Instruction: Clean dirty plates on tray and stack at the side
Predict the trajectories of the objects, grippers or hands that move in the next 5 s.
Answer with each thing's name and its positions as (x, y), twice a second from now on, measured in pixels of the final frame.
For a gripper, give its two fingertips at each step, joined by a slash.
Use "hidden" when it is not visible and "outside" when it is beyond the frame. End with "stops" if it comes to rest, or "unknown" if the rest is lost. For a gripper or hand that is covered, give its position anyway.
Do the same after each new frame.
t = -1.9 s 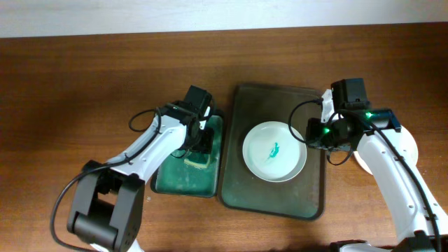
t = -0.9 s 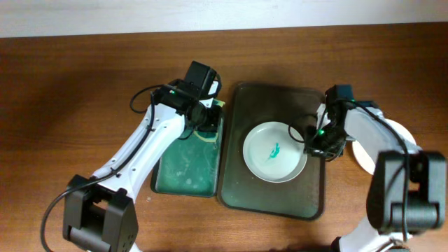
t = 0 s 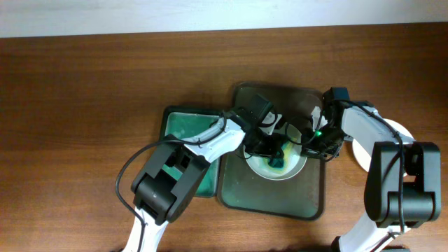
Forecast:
green and yellow sponge: (281, 154) (253, 143) (278, 145) (276, 148) (267, 135) (261, 133) (257, 135) (228, 121) (204, 132) (190, 149) (190, 149)
white plate: (275, 150) (270, 146) (275, 145) (273, 144) (272, 142) (271, 141) (271, 140) (271, 140) (273, 143) (285, 141) (289, 133)
robot's left gripper: (283, 156)/(283, 156) (249, 141)/(249, 141) (283, 144)/(283, 144) (283, 152)/(283, 152) (253, 132)/(253, 132) (291, 146)/(291, 146) (261, 142)/(261, 142) (236, 110)/(236, 110) (193, 142)/(193, 142) (179, 138)/(206, 137) (175, 138)/(209, 136)
robot's right gripper: (302, 155)/(303, 155) (298, 154)/(299, 155) (302, 155)/(304, 155) (302, 155)/(304, 155) (298, 154)/(300, 155) (299, 155)/(301, 155) (298, 153)/(299, 154) (298, 153)/(299, 154) (299, 154)/(300, 154) (317, 145)/(318, 145) (321, 140)/(322, 140)

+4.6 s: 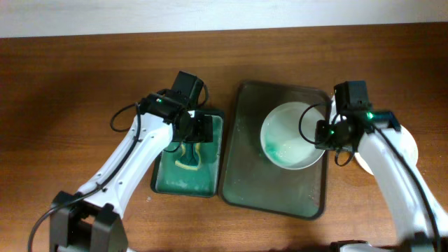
white plate: (293, 136) (288, 133) (286, 130) (287, 126) (288, 123) (286, 122) (284, 122) (318, 131) (352, 139) (386, 147) (386, 147)
robot's right gripper: (326, 140)/(326, 140) (320, 142)/(320, 142) (314, 138)/(315, 138) (318, 131)/(318, 131) (317, 130)/(317, 130) (315, 129)/(316, 129) (314, 130)/(315, 130) (395, 145)/(395, 145) (386, 142)/(395, 158) (297, 132)/(325, 124) (308, 150)/(346, 130)

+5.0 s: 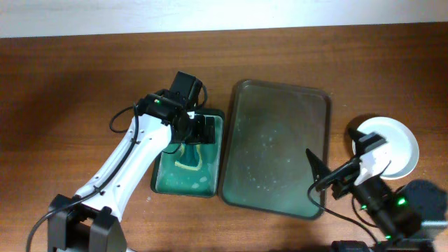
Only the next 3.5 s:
robot's left gripper: (176, 138)/(210, 136) (176, 138)/(210, 136) (176, 138)/(210, 136) (171, 134)/(206, 133) (115, 133)/(151, 121) (105, 165)/(137, 153) stops
robot's right gripper: (308, 150)/(346, 130) (298, 163)/(334, 146) (295, 163)/(329, 147) stops

